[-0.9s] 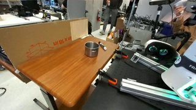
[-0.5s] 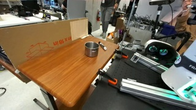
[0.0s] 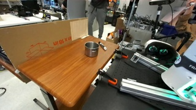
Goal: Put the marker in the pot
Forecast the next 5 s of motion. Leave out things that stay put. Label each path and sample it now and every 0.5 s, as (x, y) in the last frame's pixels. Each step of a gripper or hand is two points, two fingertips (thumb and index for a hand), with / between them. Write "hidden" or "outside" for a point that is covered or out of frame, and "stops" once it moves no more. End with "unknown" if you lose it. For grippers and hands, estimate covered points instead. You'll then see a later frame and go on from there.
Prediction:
black and white marker: (103, 46) (103, 46) (103, 46) (103, 46) (103, 46) (103, 46) (104, 45) (105, 45) (104, 44) (98, 37) (95, 38)
human hand: (189, 1)/(194, 1) (180, 3)/(185, 3) (172, 9)/(173, 10) (168, 15)/(162, 17) (163, 19)/(159, 21) (161, 21)/(157, 24) (162, 21)/(157, 24) (162, 21)/(157, 24) (170, 13)/(164, 16) (180, 3)/(176, 6) (184, 2)/(180, 5)
gripper: (136, 4)/(131, 6) (135, 7)/(130, 10) (126, 16)/(118, 18) (120, 26)/(111, 28) (114, 34)/(105, 36) (109, 40)/(100, 41) (106, 43)/(99, 44) (105, 43)/(102, 44) (102, 42)/(100, 42) (95, 34)/(93, 34) (93, 25)/(90, 25)

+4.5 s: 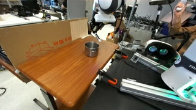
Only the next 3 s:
black and white marker: (97, 37) (95, 38) (93, 39) (91, 43) (90, 45) stops
human hand: (181, 3)/(177, 5) (184, 2)/(180, 5) (188, 2)/(183, 5) (187, 4)/(181, 7) (187, 3)/(181, 6) (190, 1)/(185, 3) (175, 23)/(170, 27)
gripper: (95, 33)/(93, 33) (92, 25)/(90, 25) (88, 31)/(86, 31) (87, 38)/(84, 38) (91, 36)/(83, 37) (92, 32)/(82, 33) (92, 28)/(81, 29)

